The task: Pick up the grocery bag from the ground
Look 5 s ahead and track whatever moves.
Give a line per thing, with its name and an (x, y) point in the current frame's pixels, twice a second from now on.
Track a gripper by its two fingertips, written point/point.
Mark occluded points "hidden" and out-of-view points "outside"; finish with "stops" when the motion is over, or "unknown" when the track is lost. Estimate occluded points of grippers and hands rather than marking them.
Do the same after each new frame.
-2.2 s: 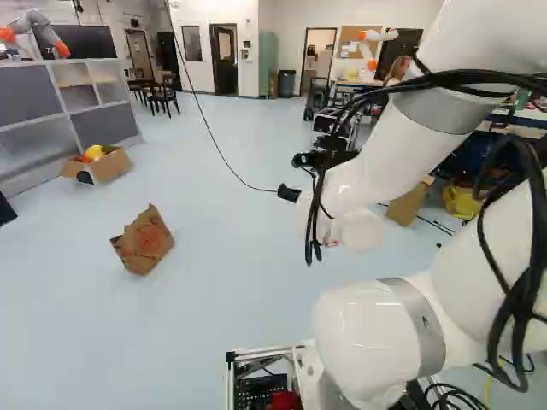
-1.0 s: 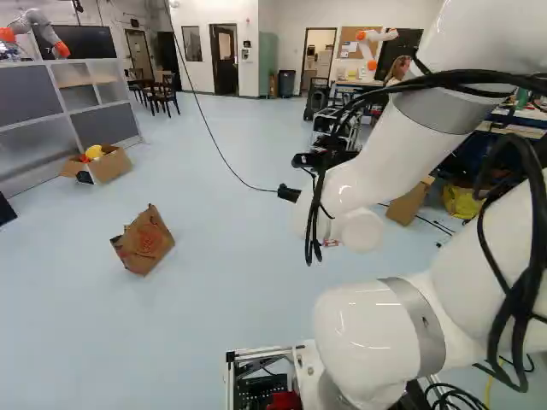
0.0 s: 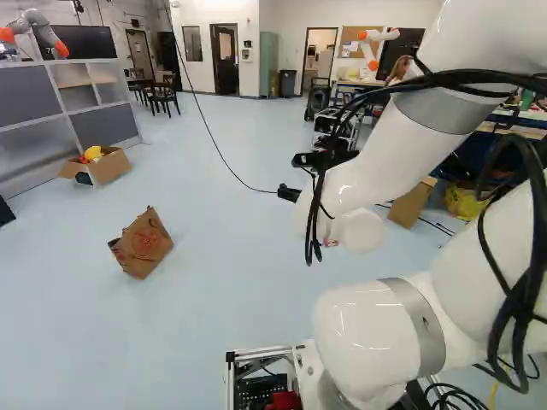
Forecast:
brown paper grocery bag: (142, 244) (167, 239) (194, 238) (220, 237) (230, 249) (237, 265) (245, 283) (250, 296) stops
robot's right gripper: (282, 187)/(319, 185) (282, 187)/(319, 185) (282, 187)/(319, 185) (282, 187)/(319, 185) (282, 187)/(319, 185) (282, 187)/(319, 185) (282, 187)/(319, 185) (277, 183)/(313, 181) (270, 177)/(304, 174) (262, 183)/(294, 180) (254, 192)/(285, 186)

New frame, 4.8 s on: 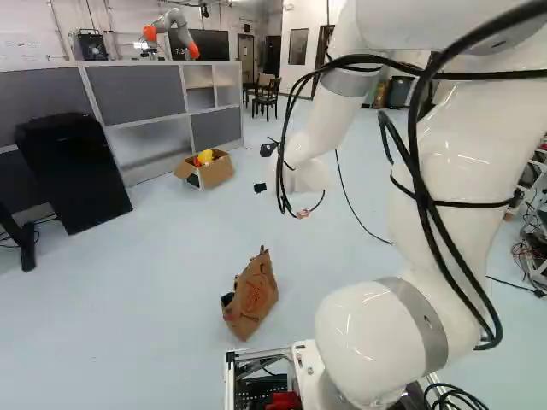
robot's right gripper: (258, 189)/(289, 184) (249, 193)/(279, 187) (242, 197)/(271, 190) (243, 206)/(271, 199) (244, 215)/(271, 208) (242, 223)/(269, 215) (238, 229)/(264, 221) (238, 235)/(263, 227) (238, 243)/(264, 234) (239, 250)/(264, 241) (240, 254)/(266, 250)

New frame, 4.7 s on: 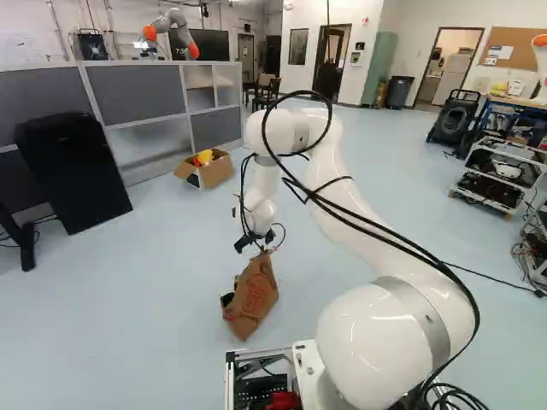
robot's right gripper: (240, 252)/(265, 244) (240, 255)/(266, 255) (242, 258)/(266, 266) (243, 261)/(266, 273) (243, 266)/(266, 278) (243, 270)/(266, 282) (250, 276)/(258, 280) (253, 276)/(254, 277) (253, 272)/(254, 273) (253, 267)/(254, 268) (253, 262)/(254, 263)

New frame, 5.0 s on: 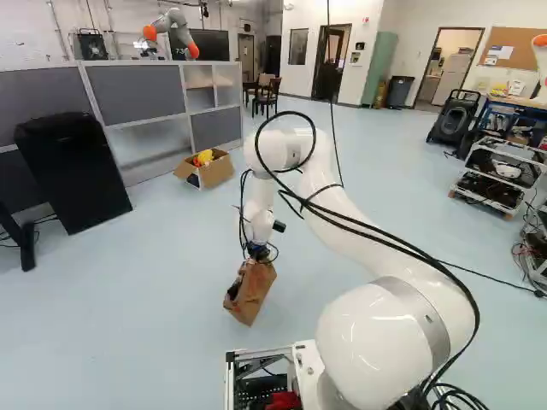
brown paper grocery bag: (250, 290) (250, 286) (250, 281) (250, 276) (250, 272) (249, 268) (249, 264) (250, 262) (253, 254) (260, 240) (271, 226)
robot's right gripper: (253, 262)/(254, 263) (253, 258)/(254, 258) (253, 252)/(254, 253) (253, 248)/(254, 248) (253, 243)/(254, 244) (253, 238)/(254, 239) (253, 234)/(254, 235) (254, 232)/(255, 233) (257, 225)/(258, 225) (263, 214)/(264, 214) (274, 200)/(275, 201)

